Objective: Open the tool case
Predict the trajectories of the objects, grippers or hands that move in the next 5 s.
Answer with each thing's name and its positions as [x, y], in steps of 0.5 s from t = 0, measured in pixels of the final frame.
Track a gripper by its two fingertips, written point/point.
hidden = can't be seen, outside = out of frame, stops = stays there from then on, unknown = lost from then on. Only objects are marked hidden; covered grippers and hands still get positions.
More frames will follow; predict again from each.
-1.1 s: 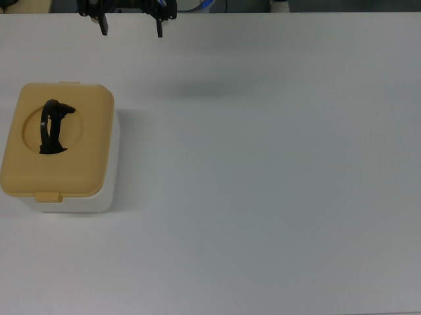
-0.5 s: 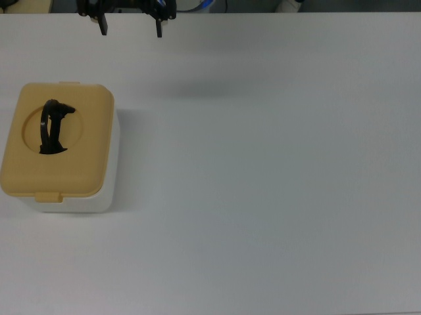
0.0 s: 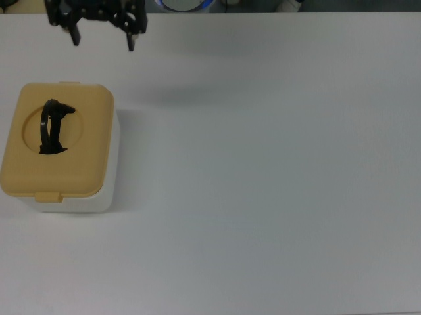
yellow tool case lid with black handle: [59, 140] [59, 140] [59, 140] [59, 140] [59, 140] [59, 140] [58, 139] [55, 138] [113, 134] [174, 139] [214, 147]
gripper: [81, 42]/[131, 48] [35, 78]/[85, 82] [12, 88]/[63, 93] [24, 110]/[72, 114] [36, 116]/[65, 118] [46, 118]/[58, 118] [49, 118]/[55, 118] [44, 114]/[50, 114] [93, 110]/[99, 110] [175, 111]/[180, 111] [212, 126]/[217, 126]

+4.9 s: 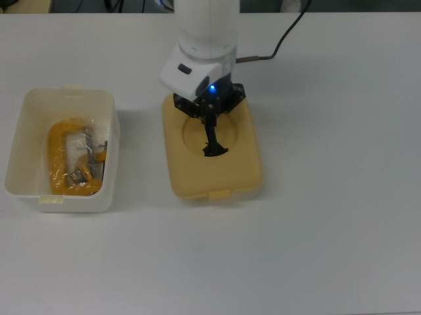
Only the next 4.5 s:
yellow tool case lid with black handle: [212, 146] [229, 157] stops
gripper: [208, 124]/[213, 124] [227, 136]/[231, 136] [230, 140]/[234, 139] [230, 143]/[237, 142] [200, 123]/[233, 123] [104, 43]/[153, 45] [86, 34]/[136, 36] [94, 41]/[143, 42] [106, 41]/[154, 40] [106, 46]/[154, 46]

